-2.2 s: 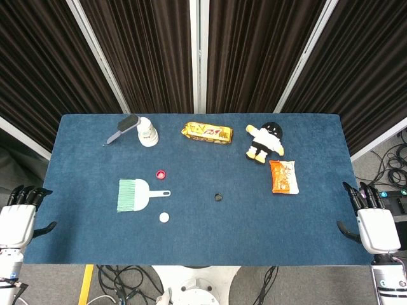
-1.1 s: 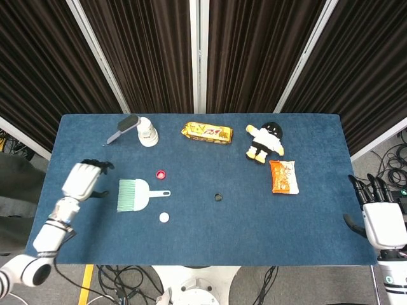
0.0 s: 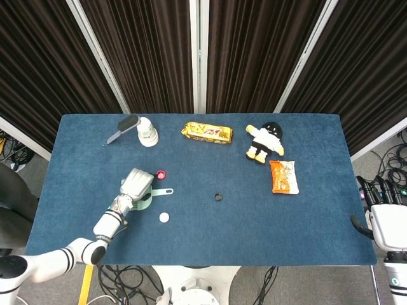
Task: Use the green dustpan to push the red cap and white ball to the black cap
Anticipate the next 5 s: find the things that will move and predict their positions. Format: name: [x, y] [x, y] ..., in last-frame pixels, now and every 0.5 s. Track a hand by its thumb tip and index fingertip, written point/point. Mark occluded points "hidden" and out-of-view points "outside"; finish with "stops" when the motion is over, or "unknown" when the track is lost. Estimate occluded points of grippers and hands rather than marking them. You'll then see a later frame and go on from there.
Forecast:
mint green dustpan brush: [142, 194] [144, 194] [146, 194] [146, 194] [146, 194] [146, 195] [145, 198] [138, 189] [143, 180] [151, 176] [164, 176]
left robot hand: [149, 195]/[155, 180] [156, 195]/[162, 182] [162, 195]/[168, 183] [164, 197]/[171, 184] [166, 201]/[173, 186] [165, 199]/[171, 186] [160, 198]/[167, 186] [151, 186]/[154, 173] [154, 171]/[151, 162] [161, 164]/[155, 157] [174, 172]/[172, 164]
right robot hand: [352, 216]/[357, 177] [354, 217]/[361, 177] [356, 218]/[364, 178] [357, 217]/[365, 178] [357, 218]/[366, 179] [357, 219]/[366, 179] [357, 219]/[366, 179] [358, 220]/[367, 180] [358, 221]/[368, 181] stops

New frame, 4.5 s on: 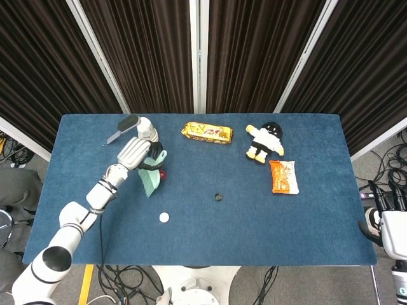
mint green dustpan brush: [151, 175] [165, 176] [178, 178] [185, 180] [184, 180] [204, 183] [204, 174] [160, 173] [135, 199] [140, 216] [156, 219]
red bottle cap: [161, 175] hidden hidden [193, 182] [194, 181] hidden [218, 186] stops
left robot hand: [162, 164]/[156, 156] [175, 173]/[173, 164] [187, 178]/[186, 168] [190, 173]/[187, 163] [194, 177]/[190, 167] [213, 186]/[211, 175] [204, 178]/[204, 167] [161, 172]/[159, 162] [135, 190]/[132, 182] [140, 207]/[137, 200] [160, 212]/[155, 206]

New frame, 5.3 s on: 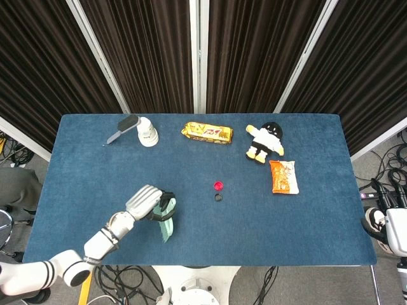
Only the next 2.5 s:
mint green dustpan brush: [165, 219] [184, 205] [202, 192] [192, 182] [147, 185] [128, 200]
left robot hand: [174, 211]/[166, 205] [195, 195]/[187, 189] [210, 183]/[202, 177] [199, 173]/[190, 168] [153, 178]/[144, 171] [134, 196]/[128, 187]

